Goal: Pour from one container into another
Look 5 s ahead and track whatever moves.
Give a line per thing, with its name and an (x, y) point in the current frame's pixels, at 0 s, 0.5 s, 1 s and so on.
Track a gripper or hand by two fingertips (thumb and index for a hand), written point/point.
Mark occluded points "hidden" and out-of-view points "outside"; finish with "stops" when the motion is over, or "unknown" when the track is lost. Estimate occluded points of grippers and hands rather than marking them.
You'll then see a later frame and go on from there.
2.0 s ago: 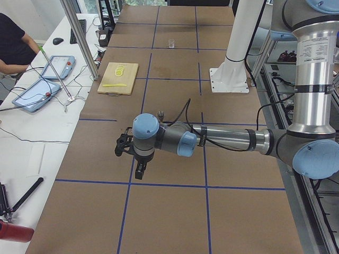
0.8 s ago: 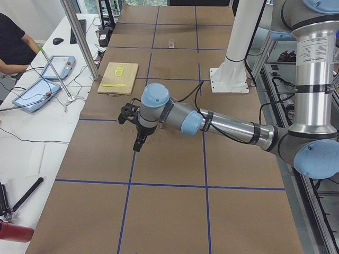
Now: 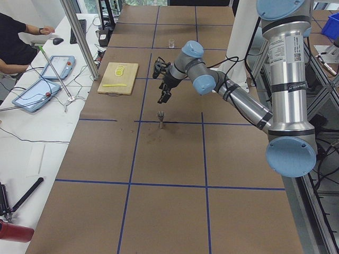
metal jigger: (161, 120) (161, 120) (161, 120) (161, 120) (161, 120) (161, 120) (161, 120) (161, 120) (160, 115) (159, 108) (157, 100)
hand on the left: outside outside outside outside outside (40, 44)/(43, 46) (48, 42)/(52, 44) (55, 40)/(61, 41) (52, 36)/(58, 37) (44, 32)/(50, 33) (38, 28)/(43, 29)
hand on the right: (51, 33)/(55, 31) (57, 32)/(61, 30) (64, 31)/(68, 29) (70, 30)/(74, 28) (67, 33)/(70, 32) (42, 43)/(45, 45) (49, 41)/(52, 42) (55, 39)/(60, 39) (51, 36)/(54, 35) (43, 32)/(43, 31) (36, 29)/(34, 27)
robot's left gripper: (158, 102)/(159, 89) (170, 108)/(169, 95) (172, 117)/(170, 105) (167, 121)/(166, 110) (165, 124)/(164, 114) (164, 125)/(163, 116) (163, 125)/(162, 117) (161, 125)/(160, 117) (160, 124)/(159, 117) (158, 120)/(157, 118) (155, 105)/(155, 103)
robot's right gripper: outside outside (170, 5)/(171, 1) (171, 13)/(172, 9) (172, 17)/(173, 13) (173, 19)/(174, 15) (174, 21)/(175, 16) (174, 21)/(175, 17) stops

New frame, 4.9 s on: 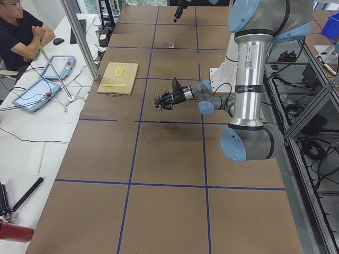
metal jigger: (157, 102) (157, 93) (157, 84) (157, 79) (157, 79) (157, 80) (157, 81) (157, 82) (157, 83) (157, 80) (159, 76)
small clear glass: (171, 43) (171, 43) (171, 43) (171, 43) (171, 43) (171, 43) (171, 43) (171, 43) (171, 43) (169, 41) (166, 38)
robot's left gripper: (155, 108)/(155, 106) (153, 95)/(154, 93) (153, 86)/(154, 84) (155, 82)/(156, 79) (155, 82)/(156, 80) (155, 83)/(156, 81) (155, 85)/(156, 83) (155, 86)/(156, 84) (155, 87)/(156, 85) (155, 86)/(156, 84) (157, 80)/(158, 78)
robot's right gripper: (174, 23)/(175, 18) (176, 29)/(176, 23) (175, 34)/(174, 29) (174, 41)/(173, 36) (173, 47)/(173, 41) (172, 50)/(172, 44) (171, 49)/(171, 43) (170, 48)/(170, 43) (169, 48)/(169, 44) (167, 46)/(167, 42) (164, 41)/(163, 37)

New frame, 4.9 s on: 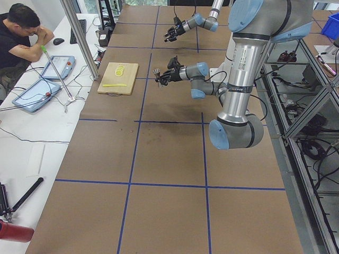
metal jigger: (158, 77) (163, 71) (167, 66) (169, 64) (170, 62) (171, 60) (171, 57) (171, 55) stops
small clear glass: (167, 38) (163, 37) (160, 36) (161, 36) (162, 36) (163, 37) stops
hand on the left: (38, 29)/(41, 27) (35, 33)/(38, 31) (31, 36)/(34, 34) stops
robot's left gripper: (156, 80)/(157, 78) (161, 75)/(162, 73) (166, 69)/(167, 68) (170, 65)/(171, 64) (169, 64)/(171, 63) (169, 62)/(171, 61) (169, 59)/(171, 58) stops
robot's right gripper: (164, 41)/(164, 38) (160, 40)/(159, 36) (158, 41)/(156, 37) (157, 40)/(154, 36) (158, 41)/(155, 35) (161, 43)/(158, 38) (162, 44)/(159, 39) (162, 43)/(158, 37) (161, 43)/(158, 37) stops

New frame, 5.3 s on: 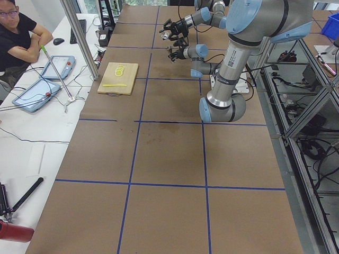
metal jigger: (171, 55) (171, 55) (171, 55) (171, 55) (171, 55) (171, 55) (170, 55) (170, 55) (170, 55) (165, 56) (159, 58)
small clear glass: (165, 35) (165, 34) (165, 34) (166, 34) (166, 33) (166, 31) (166, 27) (166, 23) (165, 19) stops
robot's left gripper: (169, 57)/(171, 55) (169, 57)/(171, 55) (169, 57)/(171, 56) (169, 57)/(171, 56) (169, 57)/(171, 56) (169, 57)/(171, 56) (169, 57)/(171, 55) (169, 57)/(171, 55) (169, 57)/(170, 56) (164, 55)/(166, 54) (158, 60)/(159, 59)
robot's right gripper: (161, 40)/(158, 34) (160, 38)/(157, 32) (160, 37)/(157, 31) (161, 37)/(158, 31) (162, 37)/(159, 31) (162, 36)/(159, 30) (162, 33)/(159, 26) (161, 31)/(159, 23) (161, 23)/(158, 16) (158, 22)/(157, 15) (159, 26)/(158, 21)

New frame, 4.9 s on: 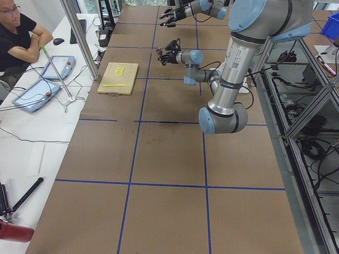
metal jigger: (160, 57) (155, 66) (149, 75) (149, 87) (148, 100) (153, 107) (159, 112) (161, 114) (162, 116) (163, 117) (164, 118)
small clear glass: (164, 20) (162, 22) (161, 23) (160, 26) (160, 29) (159, 29) (159, 29) (160, 30) (161, 31) stops
robot's left gripper: (159, 59)/(161, 57) (152, 67)/(154, 65) (146, 79)/(148, 77) (146, 94)/(147, 92) (147, 104)/(147, 101) (151, 113)/(151, 110) (157, 116)/(157, 114) (159, 120)/(159, 117) stops
robot's right gripper: (159, 25)/(158, 20) (160, 29)/(160, 24) (158, 26)/(160, 23) (157, 30)/(159, 28) (158, 33)/(159, 30) (157, 32)/(158, 29) (157, 32)/(158, 30) (159, 34)/(160, 32) stops

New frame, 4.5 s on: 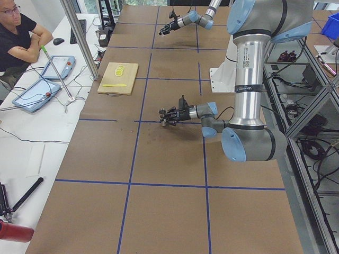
small clear glass: (162, 33) (162, 33) (162, 34) (163, 34) (163, 35) (164, 36) (166, 38) (169, 41) (171, 43) stops
robot's left gripper: (160, 120)/(161, 117) (160, 121)/(161, 117) (161, 121)/(162, 115) (163, 122)/(165, 111) (168, 124)/(170, 113) (173, 123)/(176, 112) (177, 119)/(181, 108) (180, 115)/(184, 103) (182, 107)/(186, 96) (183, 104)/(187, 92) (183, 103)/(187, 91)
robot's right gripper: (159, 35)/(160, 33) (159, 35)/(160, 33) (160, 36)/(161, 33) (160, 37)/(161, 34) (161, 37)/(162, 34) (162, 38)/(163, 36) (165, 42)/(166, 39) (168, 45)/(168, 42) stops

